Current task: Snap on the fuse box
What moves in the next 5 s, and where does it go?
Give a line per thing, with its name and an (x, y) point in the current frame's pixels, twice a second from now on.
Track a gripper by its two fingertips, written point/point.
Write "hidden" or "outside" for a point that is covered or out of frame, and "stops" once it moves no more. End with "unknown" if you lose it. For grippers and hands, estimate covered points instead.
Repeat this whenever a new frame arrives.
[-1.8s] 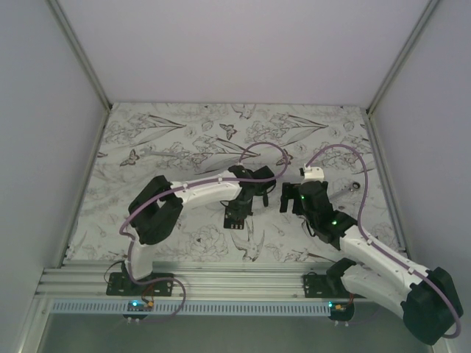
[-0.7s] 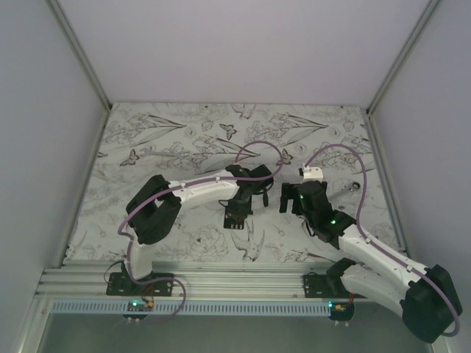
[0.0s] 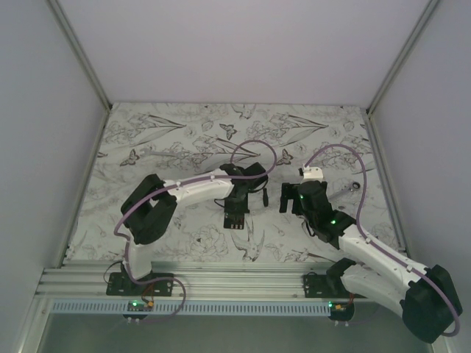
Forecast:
robot's left gripper: (236, 220)/(237, 220) (236, 220)/(237, 220) (238, 218)/(238, 218) (237, 216)/(241, 217) (230, 209)/(243, 210) (189, 214)/(213, 211) (177, 221)/(203, 214) stops
robot's right gripper: (282, 198)/(307, 197) (282, 198)/(307, 197) (281, 198)/(306, 197) (281, 199)/(306, 198) (274, 202)/(297, 199) (248, 211)/(259, 207) (239, 215)/(244, 213) stops

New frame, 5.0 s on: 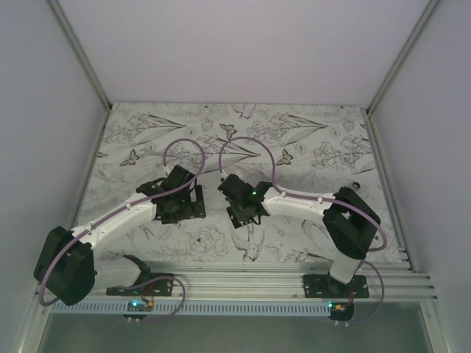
robot's left gripper: (177, 220)/(203, 215) (176, 220)/(202, 215) (171, 223)/(196, 215) (173, 223)/(198, 215) (174, 223)/(199, 215) (175, 223)/(200, 215) (176, 225)/(199, 217) (202, 226)/(218, 230) (218, 225)/(230, 230) (226, 227)/(232, 230) (227, 226)/(233, 228)
robot's right gripper: (243, 216)/(243, 216) (240, 217)/(243, 215) (236, 219)/(244, 214) (237, 215)/(241, 212) (236, 213)/(239, 212) (238, 218)/(241, 216) (230, 226)/(238, 221) (259, 206)/(281, 201) (272, 203)/(298, 202) stops

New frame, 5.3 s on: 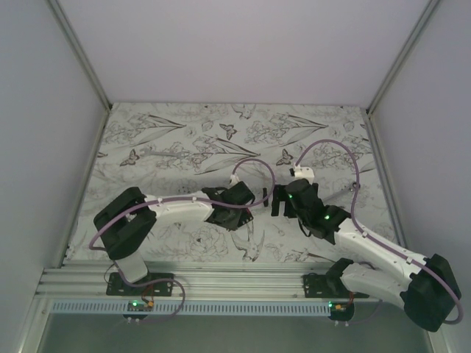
robot's left gripper: (228, 225)/(233, 227) (226, 219)/(230, 220) (225, 202)/(229, 200) (225, 196)/(229, 194) (226, 197)/(230, 195) (226, 197)/(230, 195) (226, 197)/(230, 195) (212, 189)/(223, 190) (228, 202)/(232, 207) (235, 210)/(237, 213) (238, 214)/(238, 215)
robot's right gripper: (273, 203)/(298, 202) (262, 208)/(285, 204) (240, 215)/(256, 206) (230, 209)/(238, 202) (227, 201)/(231, 198) (228, 201)/(229, 199) (228, 201)/(228, 201) (237, 197)/(237, 197) (238, 205)/(238, 205) (238, 212)/(238, 212) (239, 215)/(239, 215)

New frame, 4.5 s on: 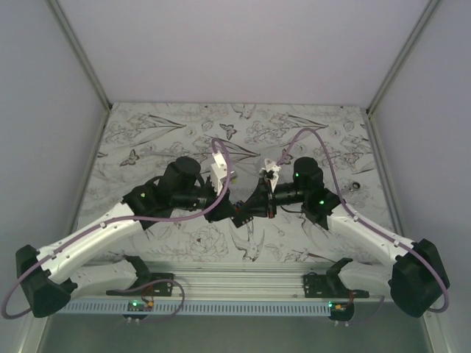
robot's left gripper: (235, 210)/(237, 213) (238, 214)/(238, 215) (234, 208)/(235, 209) (223, 209)/(224, 209) (225, 211)/(226, 212) (223, 213)/(224, 213) (232, 214)/(233, 214) (236, 216)/(238, 216) stops
robot's right gripper: (238, 212)/(238, 212) (239, 215)/(239, 215) (239, 207)/(241, 199) (256, 196)/(259, 195) (256, 208)/(258, 208) (247, 219)/(248, 218) (263, 204)/(273, 202) (282, 201)/(305, 201) stops

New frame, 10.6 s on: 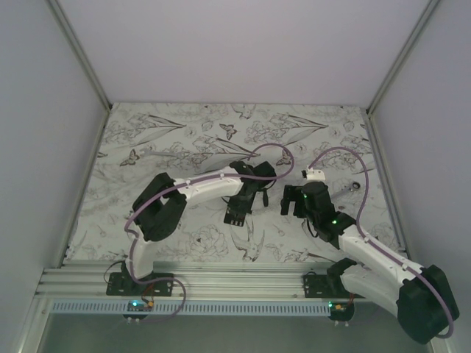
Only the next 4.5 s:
robot's left gripper: (237, 216)/(238, 217) (237, 217)/(238, 217) (236, 216)/(240, 218) (236, 211)/(240, 212) (236, 214)/(239, 215) (237, 214)/(239, 214) (238, 214)/(238, 215) (237, 215)/(238, 215) (237, 215)/(238, 215) (231, 207)/(242, 208)

